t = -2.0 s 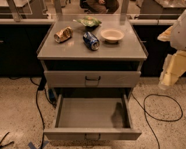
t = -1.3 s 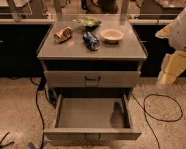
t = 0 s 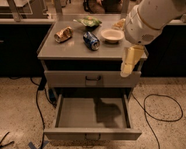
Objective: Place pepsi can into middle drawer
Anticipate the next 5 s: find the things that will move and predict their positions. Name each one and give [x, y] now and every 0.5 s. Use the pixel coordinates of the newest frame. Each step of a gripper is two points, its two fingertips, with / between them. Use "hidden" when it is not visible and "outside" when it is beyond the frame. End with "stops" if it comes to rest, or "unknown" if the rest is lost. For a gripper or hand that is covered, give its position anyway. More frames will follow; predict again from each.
robot gripper: [112, 27]/[123, 76] [103, 26]/[114, 72] [101, 25]/[112, 66] [100, 24]/[111, 61] [95, 22]/[107, 58] [90, 21]/[102, 56] [83, 20]/[97, 54] [80, 20]/[95, 53] [77, 20]/[93, 52] [73, 22]/[91, 51] [75, 23]/[92, 51]

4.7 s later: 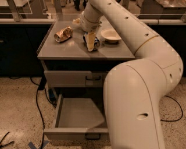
blue pepsi can: [91, 41] [91, 41] [91, 41] [91, 41] [91, 41] [91, 41] [91, 41] [89, 40] [84, 40] [83, 41] [82, 44]
robot gripper: [73, 22]/[90, 51] [76, 23]/[93, 50] [81, 23]/[97, 50] [86, 22]/[100, 50] [88, 22]/[101, 52] [88, 22]/[100, 52] [88, 23]/[99, 52] [89, 27]/[97, 50] [90, 35]/[92, 44] [90, 36]/[92, 42] [91, 37]/[92, 40]

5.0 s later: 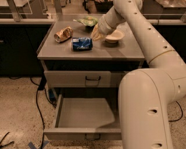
blue pepsi can: [82, 44] [81, 42] [80, 41] [78, 38] [78, 36] [80, 36] [88, 40] [95, 43] [97, 43] stops
robot gripper: [91, 37]/[92, 40] [90, 35]/[91, 38] [88, 32]/[90, 35] [86, 29]/[88, 32] [86, 26]/[87, 29] [87, 24]/[88, 27] [92, 24]/[93, 27] [97, 28]/[99, 31] [100, 33]/[102, 37] [100, 36]/[102, 40] [100, 34]/[103, 42]

